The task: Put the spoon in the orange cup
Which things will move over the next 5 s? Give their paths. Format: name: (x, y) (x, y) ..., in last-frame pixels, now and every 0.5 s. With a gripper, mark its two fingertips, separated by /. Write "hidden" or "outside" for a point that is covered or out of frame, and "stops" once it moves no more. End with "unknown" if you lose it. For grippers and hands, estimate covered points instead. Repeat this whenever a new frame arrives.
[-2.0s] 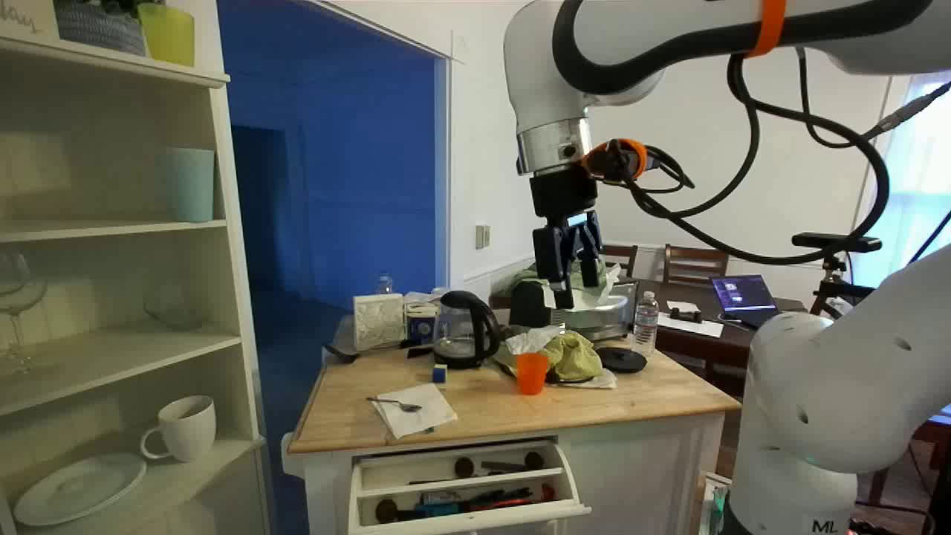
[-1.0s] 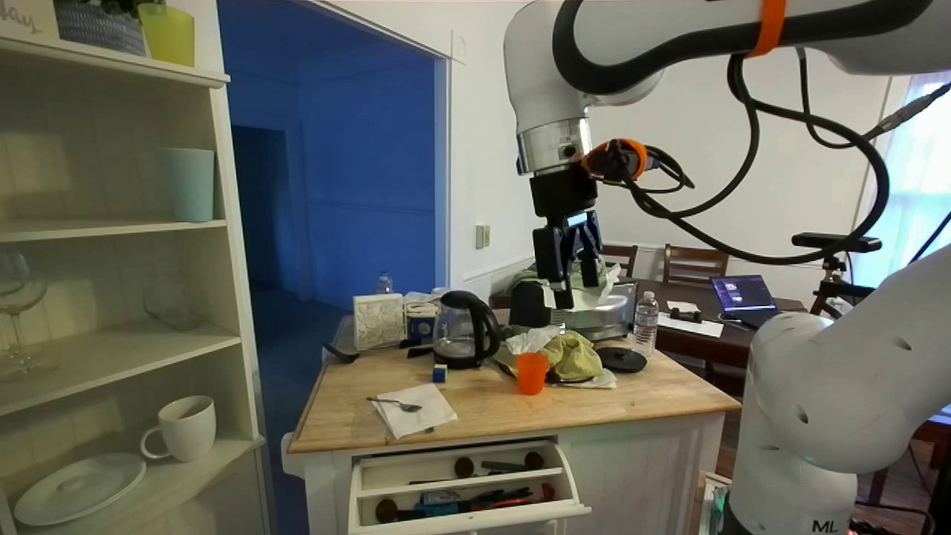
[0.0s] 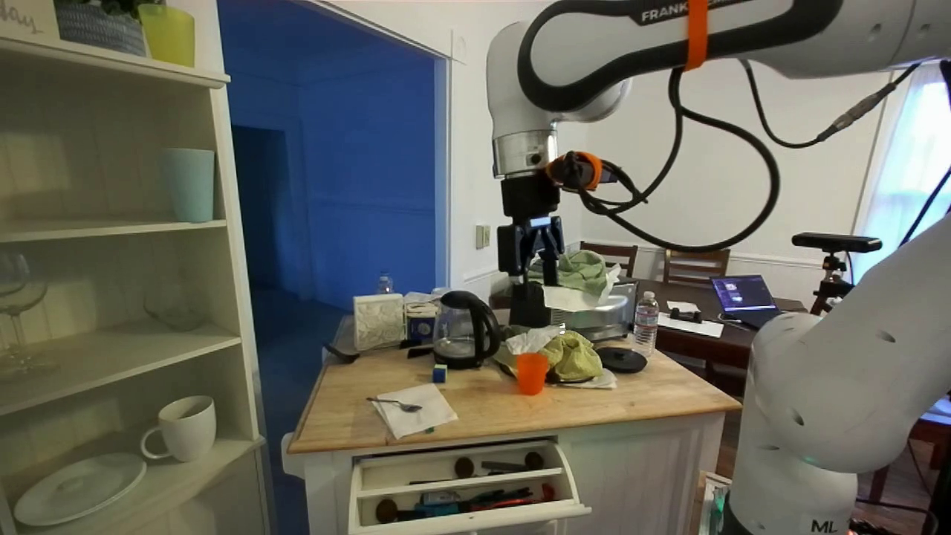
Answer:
gripper: (550, 284)/(522, 299) (493, 304)/(466, 319) (466, 310)/(444, 328) (458, 312)/(437, 330) (459, 315)/(438, 333) (453, 334)/(432, 352) (442, 341)/(420, 358) (433, 360)/(411, 377) (419, 371)/(396, 389) (408, 381)/(384, 399) (402, 394)/(387, 405)

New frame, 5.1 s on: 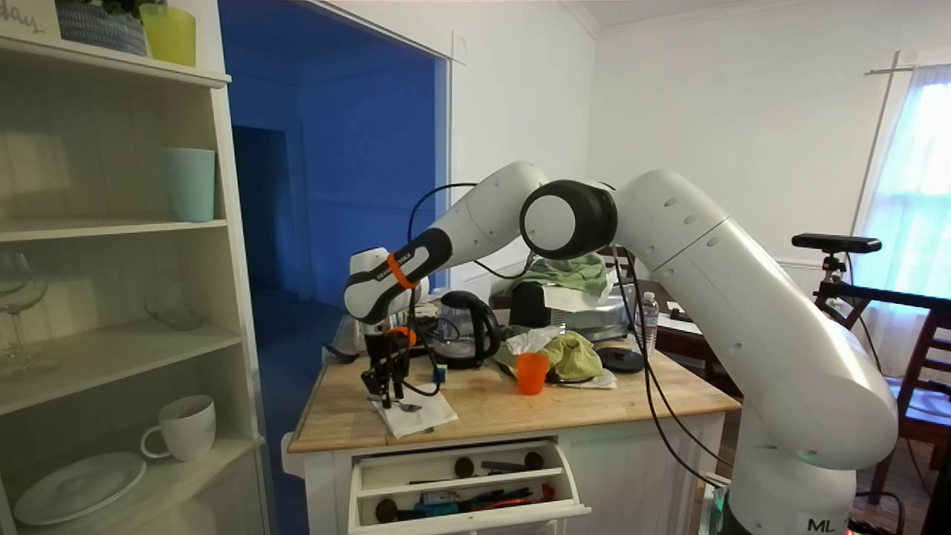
metal spoon: (395, 403) (395, 403) (395, 402) (394, 401) (430, 379) (475, 351) (520, 322) (542, 323) (548, 322) (546, 325) (543, 332)
gripper: (401, 396)/(389, 405) (399, 398)/(391, 404) (399, 399)/(392, 405) (396, 401)/(394, 403) (405, 369)/(403, 370) (466, 331)/(464, 332) (521, 320)/(518, 320) (544, 319)/(541, 319) (551, 313)/(548, 314) (550, 316)/(547, 317) (548, 325)/(546, 325)

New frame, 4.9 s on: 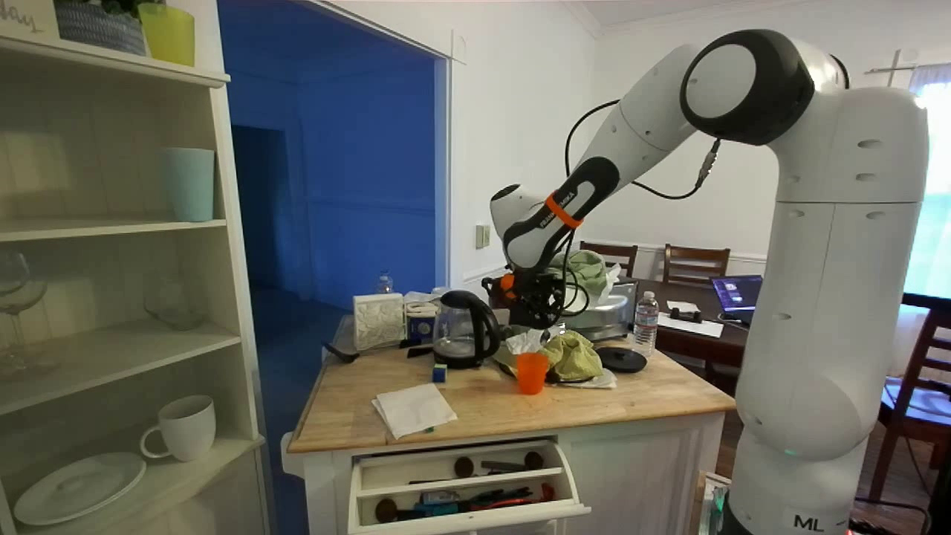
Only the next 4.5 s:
metal spoon: (544, 330) (541, 338) (537, 347) (535, 352) hidden hidden hidden hidden hidden (535, 360)
gripper: (549, 323)/(546, 323) (547, 329)/(545, 329) (542, 336)/(540, 335) (539, 348)/(537, 348) (538, 359)/(536, 358) (541, 361)/(534, 360) (539, 356)/(524, 354) (532, 343)/(520, 342) (540, 318)/(514, 319) (550, 279)/(511, 283)

